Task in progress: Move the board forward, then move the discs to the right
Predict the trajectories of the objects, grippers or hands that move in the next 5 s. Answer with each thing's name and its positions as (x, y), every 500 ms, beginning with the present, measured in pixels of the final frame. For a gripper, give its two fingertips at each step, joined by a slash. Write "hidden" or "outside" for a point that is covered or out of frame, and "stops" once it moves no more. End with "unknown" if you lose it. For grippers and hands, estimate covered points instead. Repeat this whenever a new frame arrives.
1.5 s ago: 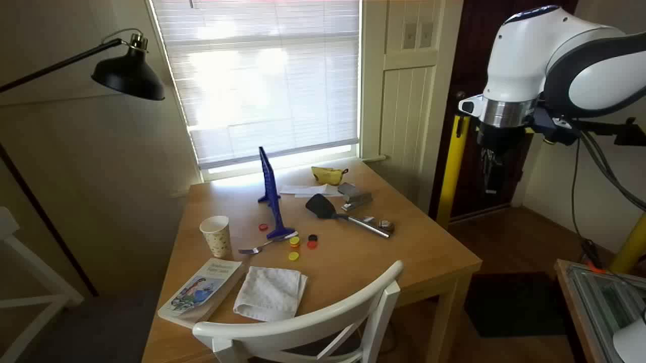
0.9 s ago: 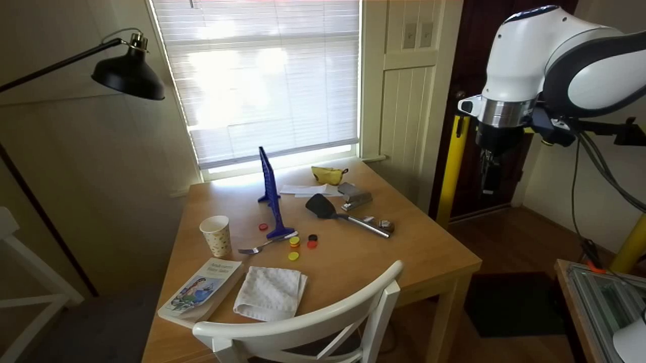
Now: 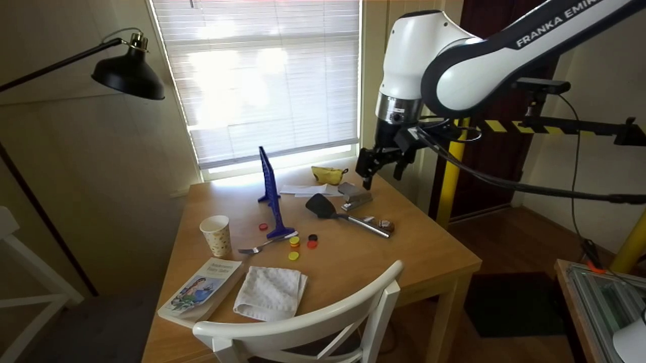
blue Connect Four board: (271, 194) (271, 194) (271, 194) (271, 194) (271, 194) (271, 194) (271, 194) (274, 194) (277, 196) (288, 200) (306, 203)
stack of yellow and red discs: (295, 243) (295, 243) (295, 243) (295, 243) (295, 243) (295, 243) (295, 243) (295, 243) (295, 245) (294, 252) (292, 258)
gripper: (395, 178)/(367, 187) (359, 170)/(329, 175) (355, 172)/(325, 176) (317, 177)/(286, 178) (298, 167)/(269, 167) (290, 170)/(264, 170) (279, 170)/(266, 170) (275, 170)/(269, 171) (275, 174)/(269, 175) (282, 179)/(275, 179) (295, 182)/(289, 181)

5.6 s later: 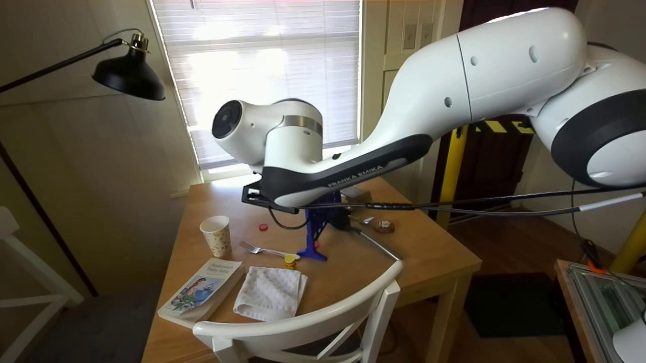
gripper: (310, 187)/(304, 185) (315, 188)/(309, 186) (320, 192)/(306, 189) (311, 172)/(282, 167) (312, 176)/(278, 177) (314, 204)/(282, 206) (311, 217)/(280, 219) (312, 230)/(282, 231) (305, 243)/(276, 242) (305, 250)/(277, 248) (304, 255)/(277, 253)

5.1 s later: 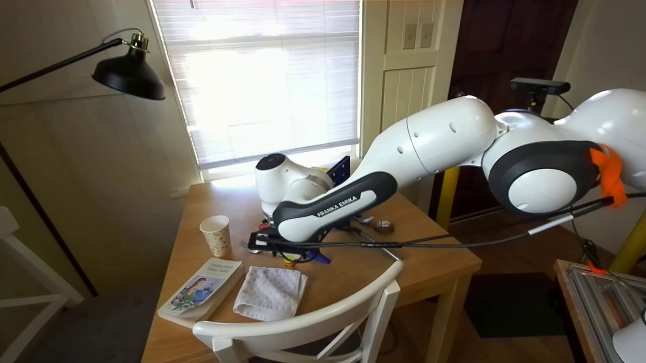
stack of yellow and red discs: (290, 262) (289, 261) (284, 258) (280, 255) (287, 254) (303, 255) (325, 258) (347, 262) (353, 251) (357, 244) (359, 248)
gripper: (304, 256)/(277, 253) (301, 259)/(277, 256) (293, 261)/(283, 260) (289, 261)/(278, 260) (286, 249)/(275, 249) (307, 253)/(295, 256) (331, 265)/(319, 269) (352, 269)/(340, 271) (359, 241)/(347, 241) (360, 244)/(349, 244) (364, 247)/(353, 248)

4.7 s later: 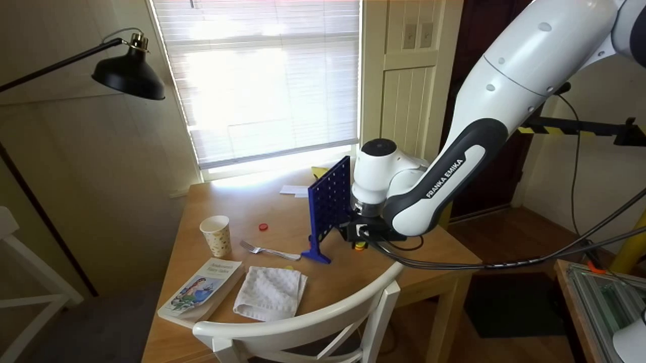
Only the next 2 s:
gripper: (364, 245)/(353, 246) (363, 250)/(352, 251) (364, 256)/(351, 258) (365, 244)/(338, 248) (384, 226)/(354, 232)

